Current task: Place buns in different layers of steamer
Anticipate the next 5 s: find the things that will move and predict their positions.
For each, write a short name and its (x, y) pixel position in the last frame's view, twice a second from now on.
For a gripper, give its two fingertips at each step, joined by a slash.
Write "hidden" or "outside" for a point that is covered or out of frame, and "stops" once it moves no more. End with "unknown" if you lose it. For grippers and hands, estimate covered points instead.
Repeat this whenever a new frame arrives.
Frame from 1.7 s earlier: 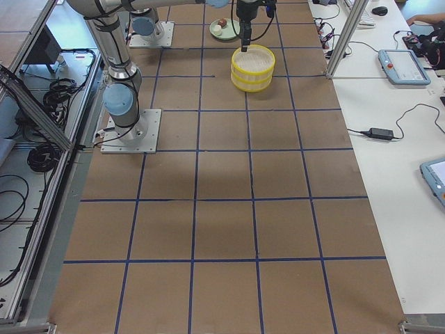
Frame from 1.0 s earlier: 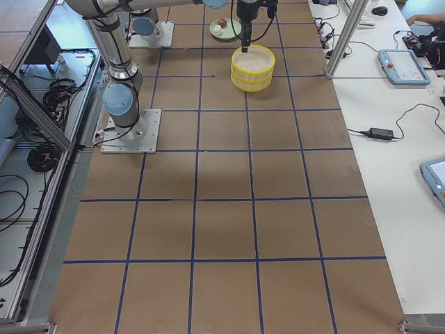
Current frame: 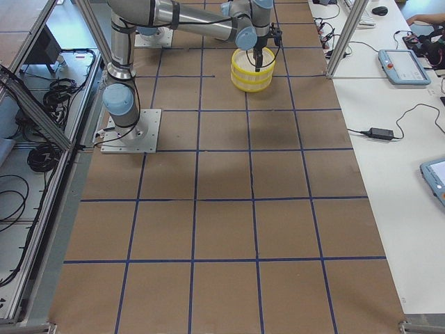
yellow upper steamer layer: (252, 64) (252, 64) (250, 65) (247, 66) (245, 69) (245, 73) (244, 78) (244, 78) (243, 77) (245, 74) (247, 68)
robot's left gripper: (229, 1)/(228, 9) (224, 16)/(223, 24) (221, 20)/(220, 28) (220, 22)/(219, 31) (218, 26)/(217, 33) (218, 29)/(218, 31) (227, 22)/(227, 23) (243, 14)/(243, 15) (254, 41)/(254, 41) (254, 52)/(256, 55) (257, 33)/(257, 43)
robot's right gripper: (255, 58)/(257, 71) (253, 70)/(254, 80) (253, 75)/(253, 76) (248, 69)/(248, 70) (250, 86)/(250, 87) (251, 92)/(251, 93) (250, 92)/(251, 93) (250, 92)/(250, 94) (250, 92)/(250, 93) (250, 91)/(250, 93) (251, 83)/(252, 84)

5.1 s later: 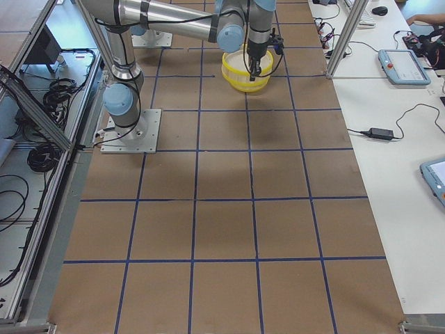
robot's left gripper: (256, 30)/(257, 40) (242, 10)/(240, 20) (227, 12)/(226, 21) (224, 16)/(223, 25) (224, 20)/(223, 24) (231, 16)/(231, 17) (240, 8)/(240, 10) (246, 12)/(246, 12) (252, 20)/(252, 20) (255, 39)/(255, 40) (255, 34)/(259, 38)
robot's right gripper: (252, 80)/(252, 81) (254, 68)/(254, 69) (251, 69)/(251, 70) (252, 70)/(252, 71) (252, 73)/(252, 74) (251, 75)/(251, 76) (252, 76)/(252, 77) (251, 76)/(251, 79) (256, 63)/(257, 74) (244, 39)/(246, 53) (238, 35)/(240, 49)

